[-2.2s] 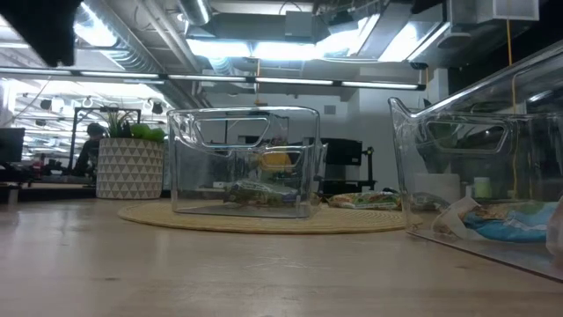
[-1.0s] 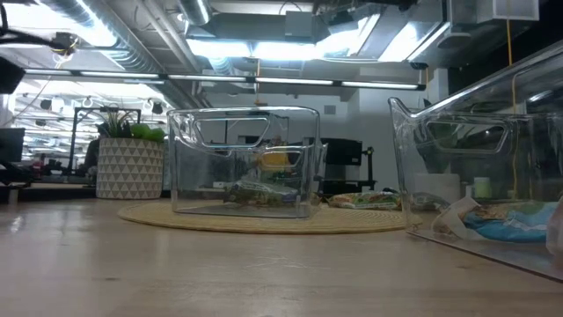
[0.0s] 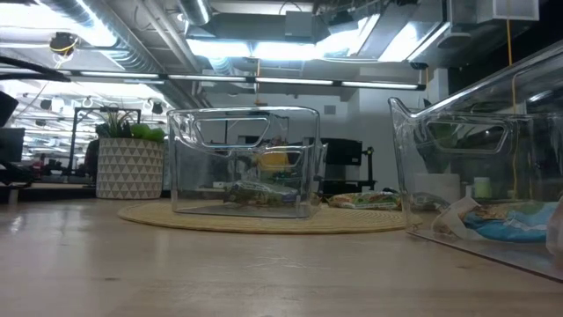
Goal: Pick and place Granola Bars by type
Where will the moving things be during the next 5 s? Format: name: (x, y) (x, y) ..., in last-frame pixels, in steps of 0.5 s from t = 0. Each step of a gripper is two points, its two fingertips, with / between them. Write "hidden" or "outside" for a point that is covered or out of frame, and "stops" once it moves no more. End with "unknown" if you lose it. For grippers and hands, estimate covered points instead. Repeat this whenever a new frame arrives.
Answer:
robot's left gripper: outside outside outside (115, 7)/(115, 6) outside outside outside outside outside outside outside

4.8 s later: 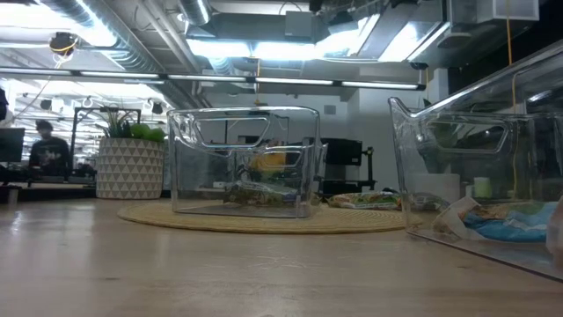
robot's left gripper: outside outside outside outside outside outside outside (266, 10)/outside (261, 23)/(265, 15) (262, 26)/(265, 18) (269, 30)/(271, 21)
robot's right gripper: outside outside outside outside outside outside outside (559, 1)/(554, 9) outside outside outside

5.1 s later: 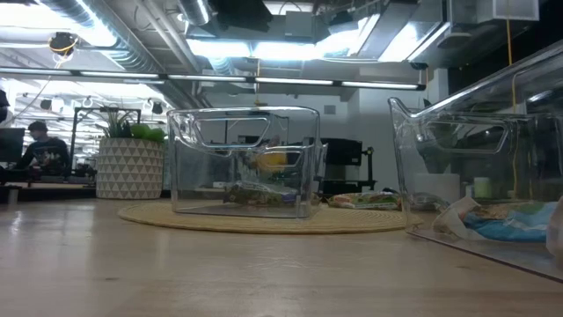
robot's left gripper: (269, 30)/(271, 21) (269, 29)/(271, 20) (271, 21)/(272, 10) (272, 20)/(272, 9) (272, 20)/(272, 9) (268, 21)/(267, 8) (267, 26)/(269, 14) (263, 32)/(269, 22) stops
robot's right gripper: outside outside outside outside outside (489, 37)/(493, 53) (426, 53)/(426, 67) (412, 85)/(413, 91) (396, 129)/(396, 130) (398, 173)/(400, 169) (400, 187)/(404, 182)

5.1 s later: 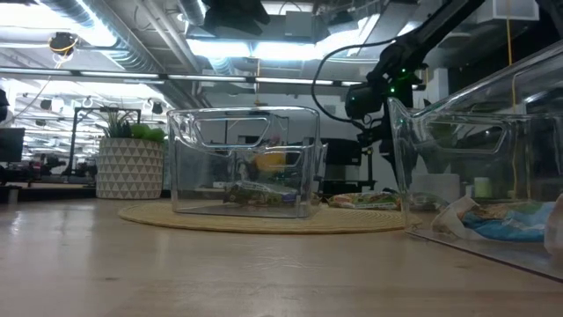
robot's right gripper: (400, 187)/(404, 182) (422, 186)/(421, 181) (427, 185)/(428, 181) (413, 161)/(417, 162) (446, 176)/(453, 179) (423, 186)/(435, 184) (420, 196)/(429, 191) (429, 195)/(435, 189) (402, 178)/(408, 175) (384, 184)/(389, 181) (396, 173)/(400, 170)

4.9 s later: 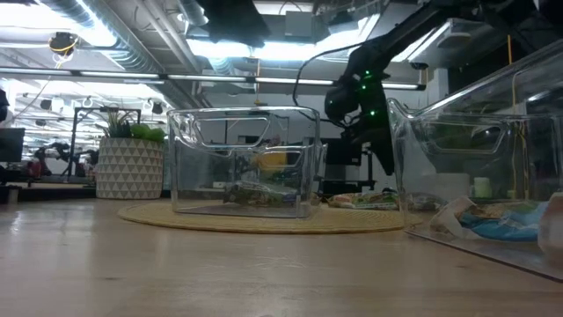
robot's right gripper: (389, 175)/(393, 172) (412, 174)/(418, 172) (413, 170)/(419, 170) (397, 177)/(406, 180) (410, 179)/(419, 179) (394, 158)/(405, 163) (408, 204)/(420, 207) (387, 196)/(400, 200) (379, 196)/(392, 199) (374, 194)/(384, 198) (360, 183)/(369, 187)

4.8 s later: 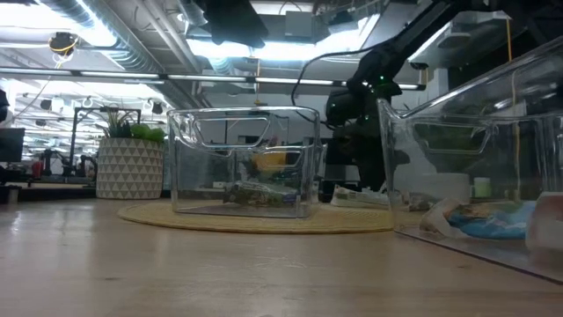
green and white granola bar: (369, 199) (369, 199) (369, 199) (370, 199) (370, 199) (374, 192) (380, 164) (394, 91) hidden hidden hidden
robot's right gripper: (364, 186)/(373, 190) (360, 187)/(366, 189) (347, 187)/(359, 190) (355, 201)/(366, 202) (353, 200)/(359, 201) (358, 196)/(359, 196) (362, 164)/(363, 164) (375, 90)/(375, 91) outside outside outside

